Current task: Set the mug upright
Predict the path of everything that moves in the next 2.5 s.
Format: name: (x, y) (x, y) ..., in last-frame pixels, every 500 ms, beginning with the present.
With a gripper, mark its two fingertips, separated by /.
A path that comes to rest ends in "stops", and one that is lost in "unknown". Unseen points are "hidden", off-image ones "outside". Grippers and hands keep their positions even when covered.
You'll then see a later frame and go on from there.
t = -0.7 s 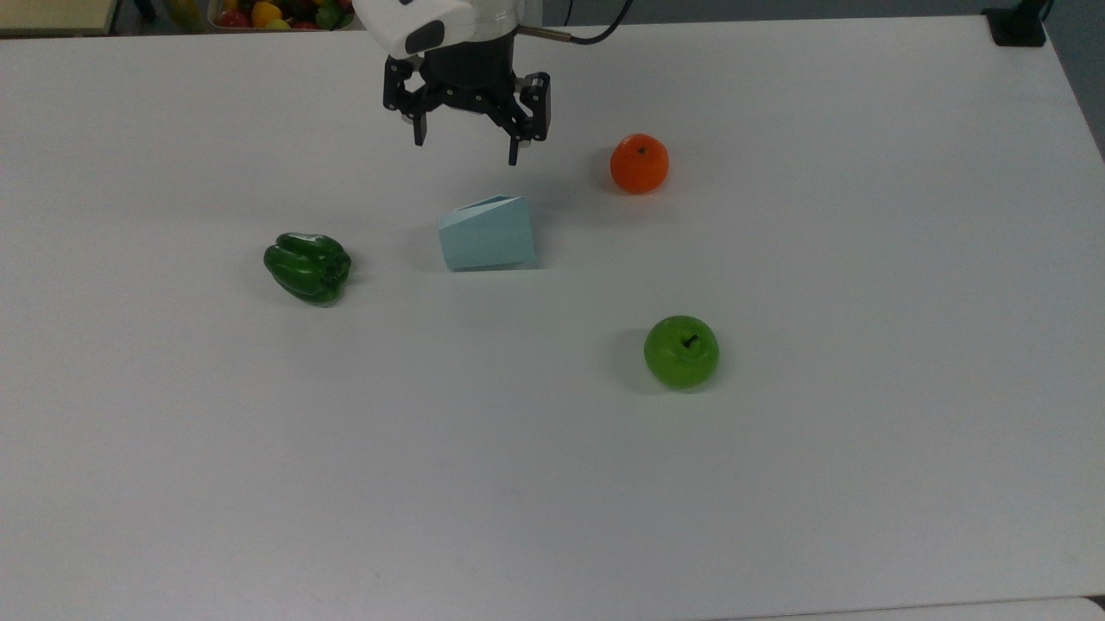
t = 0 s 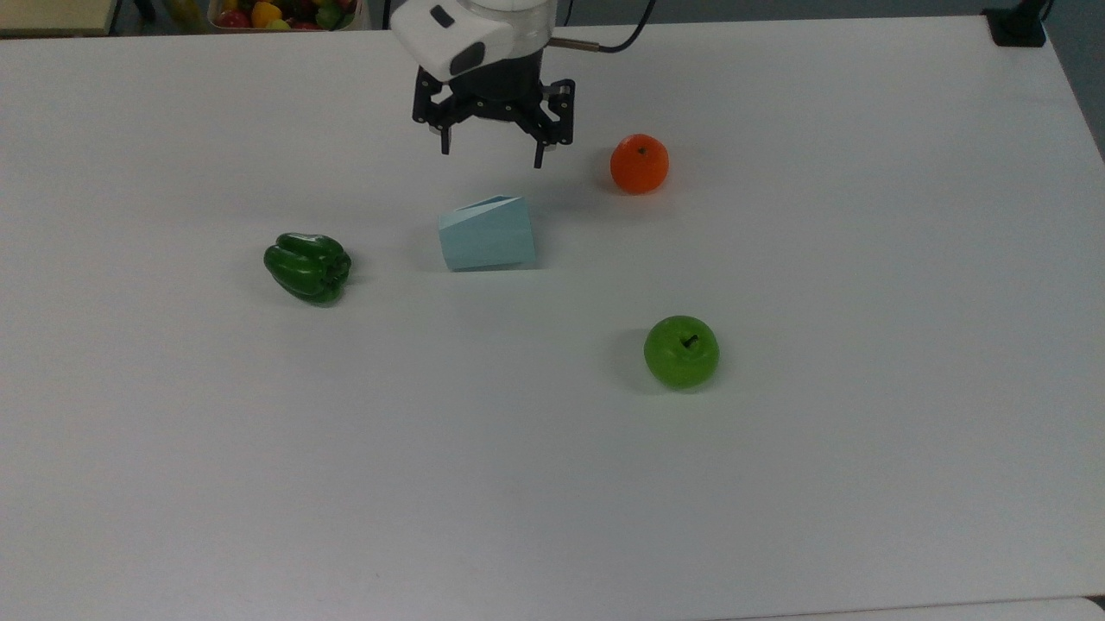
light blue faceted mug: (489, 235) (489, 235) (489, 235) (495, 234) (516, 237) (508, 242)
gripper: (449, 149)/(532, 161) (490, 192)/(561, 204) (478, 219)/(527, 227) (474, 221)/(488, 224) (492, 224)/(501, 227) (455, 230)/(505, 243)

